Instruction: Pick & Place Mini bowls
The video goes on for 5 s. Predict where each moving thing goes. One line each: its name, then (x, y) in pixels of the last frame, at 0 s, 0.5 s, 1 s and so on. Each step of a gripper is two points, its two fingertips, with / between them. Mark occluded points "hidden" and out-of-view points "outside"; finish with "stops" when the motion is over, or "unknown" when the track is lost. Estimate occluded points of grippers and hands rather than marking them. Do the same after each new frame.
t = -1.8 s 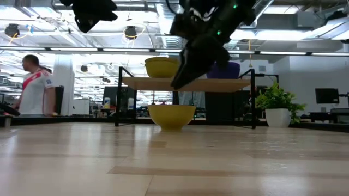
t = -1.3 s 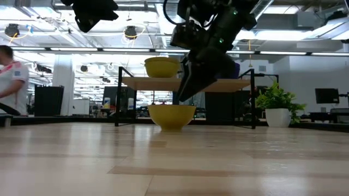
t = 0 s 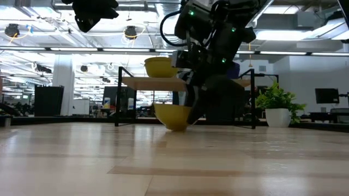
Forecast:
yellow mini bowl: (177, 117) (175, 113) (173, 109) (169, 94) (162, 64) (161, 38) (161, 33) (161, 29) (161, 27) (163, 43) (163, 52)
robot's right gripper: (188, 123)/(184, 119) (187, 122)/(184, 119) (179, 113)/(179, 113) (173, 95)/(173, 95) (168, 58)/(168, 58) (167, 31)/(167, 31) (167, 18)/(167, 18) (167, 22)/(167, 22) (162, 24)/(162, 24) (162, 44)/(162, 44) (164, 52)/(164, 52)

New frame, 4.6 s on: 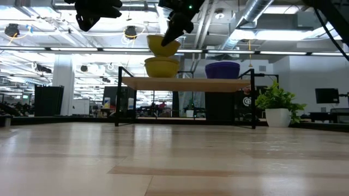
yellow mini bowl: (163, 46) (164, 54) (164, 56) (164, 57) (164, 59) stops
robot's right gripper: (162, 44)/(162, 44) (163, 53)/(163, 53) (163, 56)/(163, 56) (163, 57)/(163, 57) (163, 58)/(163, 58) (161, 57)/(161, 56) (162, 57)/(162, 57) (163, 58)/(163, 57) (161, 57)/(161, 55) stops

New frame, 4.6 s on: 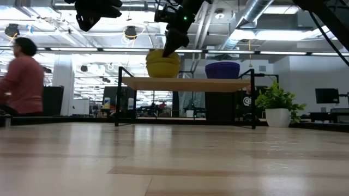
robot's left gripper: (120, 14)/(119, 4) (120, 14)/(119, 4) (120, 14)/(119, 4) (120, 14)/(119, 4) (119, 13)/(118, 3) outside outside outside (82, 35)/(80, 28) (83, 49)/(79, 40) (84, 38)/(80, 29)
robot's right gripper: (163, 57)/(163, 55) (162, 55)/(162, 53) (162, 55)/(162, 52) (162, 53)/(162, 50) (162, 40)/(162, 37) outside outside outside outside outside (273, 5)/(270, 15)

